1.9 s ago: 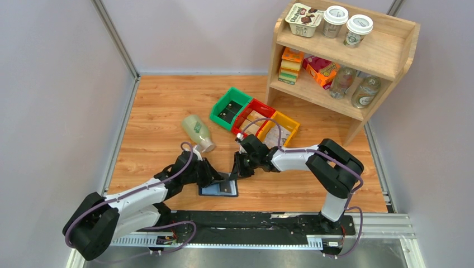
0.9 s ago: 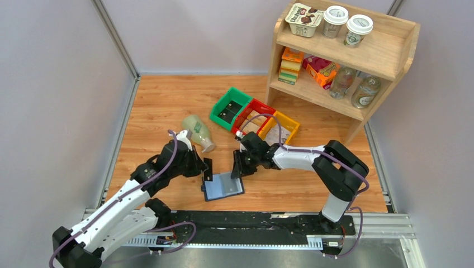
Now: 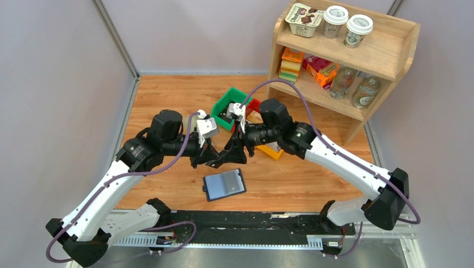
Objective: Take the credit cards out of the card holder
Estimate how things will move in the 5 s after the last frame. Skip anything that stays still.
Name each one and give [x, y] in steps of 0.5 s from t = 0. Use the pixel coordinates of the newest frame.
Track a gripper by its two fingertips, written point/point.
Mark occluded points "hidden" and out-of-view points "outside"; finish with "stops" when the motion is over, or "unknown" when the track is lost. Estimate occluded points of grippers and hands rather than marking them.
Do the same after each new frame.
black credit card: [218, 159] [228, 135] [229, 120] [229, 113] stops
robot's left gripper: [221, 158]/[221, 158] [196, 135]/[207, 145] [160, 146]/[179, 148] [158, 144]/[179, 146] [166, 143]/[188, 144] [176, 149]/[196, 148] [190, 167]/[208, 166] [190, 178]/[207, 176] [193, 180]/[208, 177] [200, 185]/[211, 183] [208, 184]/[210, 183]
robot's right gripper: [223, 159]/[225, 148] [228, 138]/[228, 138] [234, 105]/[234, 105] [227, 103]/[232, 105] [232, 96]/[251, 99] [239, 135]/[252, 130] [233, 166]/[249, 160] [236, 173]/[253, 170] [237, 176]/[250, 174] [236, 177]/[242, 175] [235, 180]/[240, 179]

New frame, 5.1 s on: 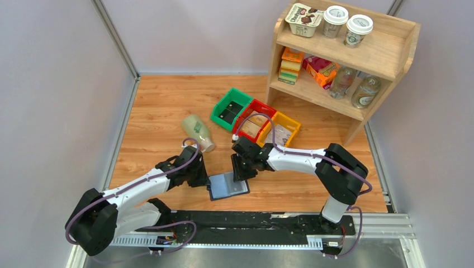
robot's left gripper: [209, 183]/[210, 183] [211, 182]/[211, 182] [207, 179]/[211, 178] [206, 169]/[215, 166] [220, 176]/[229, 174] [223, 179]/[225, 179] [221, 168]/[227, 166] [222, 171]/[227, 169] [222, 177]/[228, 175] [224, 176]/[227, 175] [227, 173]/[228, 172]
robot's right gripper: [235, 180]/[240, 179] [222, 181]/[227, 180] [216, 185]/[225, 182] [229, 173]/[237, 170] [242, 180]/[248, 179] [243, 180]/[243, 180] [244, 172]/[244, 172] [240, 167]/[242, 167] [238, 173]/[238, 173] stops

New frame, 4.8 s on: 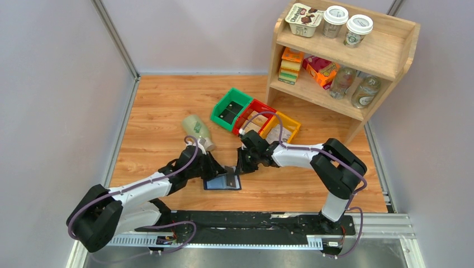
black credit card: [230, 177] [229, 179] [226, 177] [218, 178] [214, 162] [217, 157] [219, 154] [228, 126] [228, 115] stops
robot's left gripper: [227, 172]/[227, 171] [228, 176]/[232, 173] [225, 172]/[225, 172] [217, 176]/[217, 176] [212, 158]/[212, 158] [218, 155]/[218, 155] [219, 151]/[220, 155] [161, 135]/[180, 139] [150, 134]/[170, 135] [154, 135]/[175, 136] [182, 150]/[200, 152]
robot's right gripper: [236, 173]/[236, 173] [235, 174]/[235, 174] [234, 174]/[234, 174] [232, 174]/[232, 174] [234, 166]/[242, 163] [228, 154]/[237, 135] [223, 153]/[223, 153] [232, 122]/[232, 122] [227, 108]/[227, 108] [233, 108]/[244, 110] [230, 147]/[245, 146]

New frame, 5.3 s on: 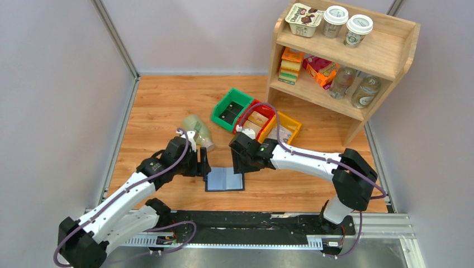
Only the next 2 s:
robot's left gripper: [195, 168]/[210, 169] [206, 180]/[215, 179] [212, 180]/[214, 180] [213, 179]/[215, 178] [177, 150]/[196, 146]
robot's right gripper: [236, 170]/[246, 168] [231, 179]/[240, 178] [226, 180]/[234, 180] [216, 175]/[226, 174] [270, 132]/[292, 136]

